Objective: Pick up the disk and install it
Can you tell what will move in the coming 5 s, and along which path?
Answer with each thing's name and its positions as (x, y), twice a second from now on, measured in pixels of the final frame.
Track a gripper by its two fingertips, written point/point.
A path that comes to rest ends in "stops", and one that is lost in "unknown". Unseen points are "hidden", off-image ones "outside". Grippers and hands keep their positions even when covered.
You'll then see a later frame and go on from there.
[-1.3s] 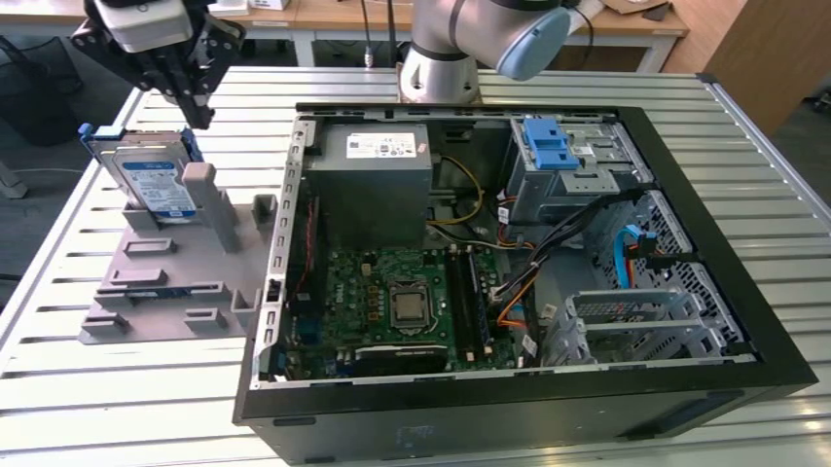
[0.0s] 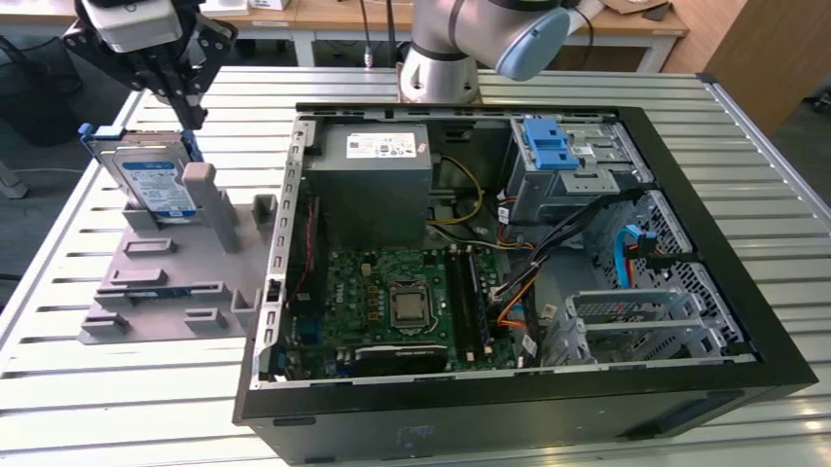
gripper: (198, 128)/(197, 128) (196, 128)/(195, 128) (194, 128)/(193, 128) (192, 129)/(192, 129) (192, 129)/(191, 129) (189, 128)/(188, 128) (181, 124)/(180, 124) (165, 119)/(165, 119) (154, 118)/(153, 118) stops

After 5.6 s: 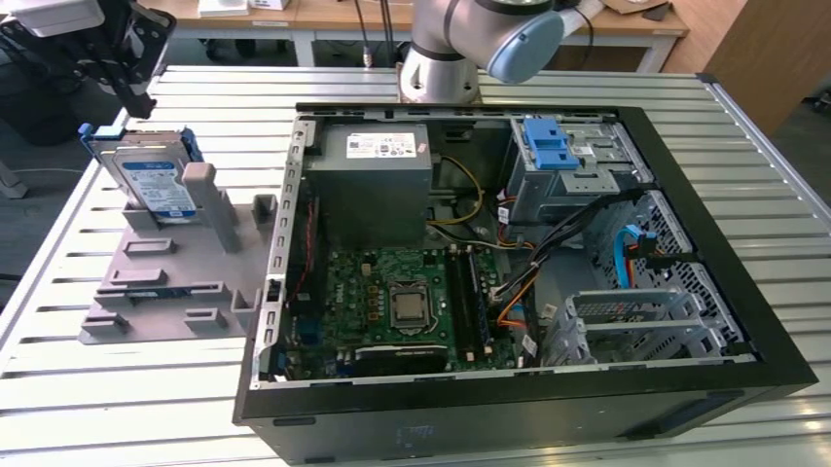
gripper: (146, 118)/(146, 118) (141, 118)/(141, 118) (137, 117)/(136, 117) (136, 117)/(136, 117) (136, 117)/(136, 117) (131, 116)/(130, 116) (120, 109)/(119, 109) (110, 104)/(109, 104) (95, 103)/(95, 103) stops

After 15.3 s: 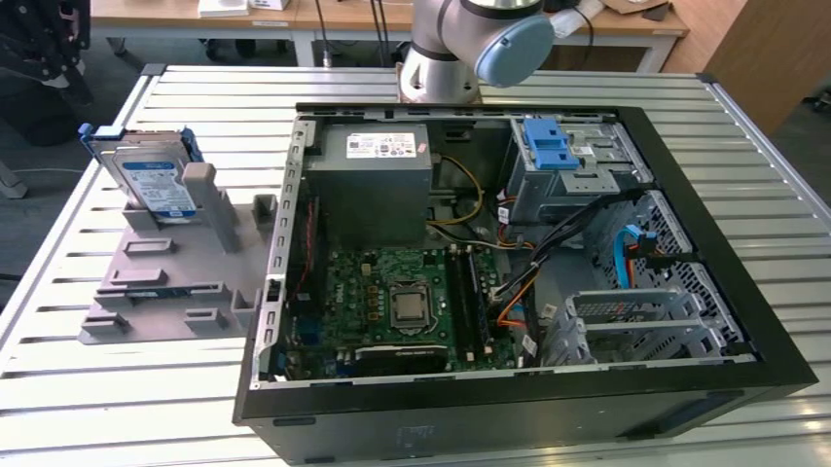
gripper: (84, 107)/(84, 107) (85, 107)/(84, 107) (86, 106)/(83, 108) (93, 98)/(76, 115) (97, 94)/(71, 120) (98, 96)/(73, 122) (98, 96)/(73, 122) (98, 96)/(74, 122) (99, 97)/(76, 124) (101, 101)/(78, 127) (104, 103)/(82, 129)

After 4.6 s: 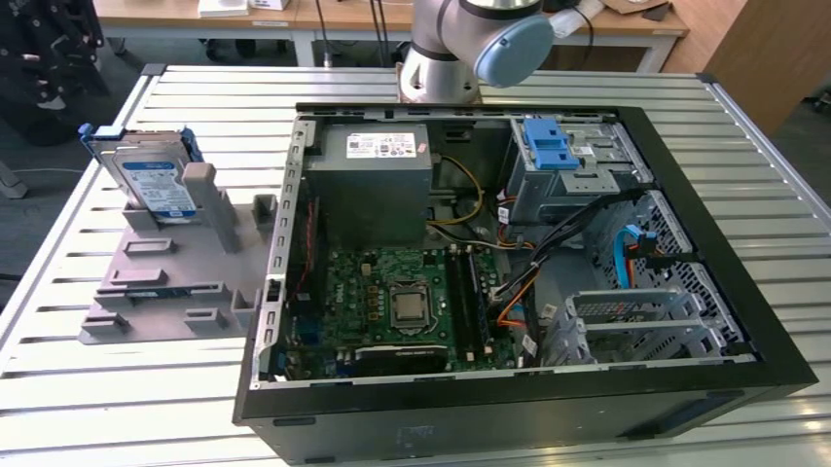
gripper: (101, 102)/(79, 128) (105, 104)/(83, 130) (109, 110)/(88, 136) (111, 115)/(93, 141) (112, 116)/(94, 142) (114, 120)/(96, 146) (117, 123)/(100, 149) (120, 129)/(103, 155) (122, 134)/(107, 160) (123, 138)/(109, 164) (125, 142)/(111, 168)

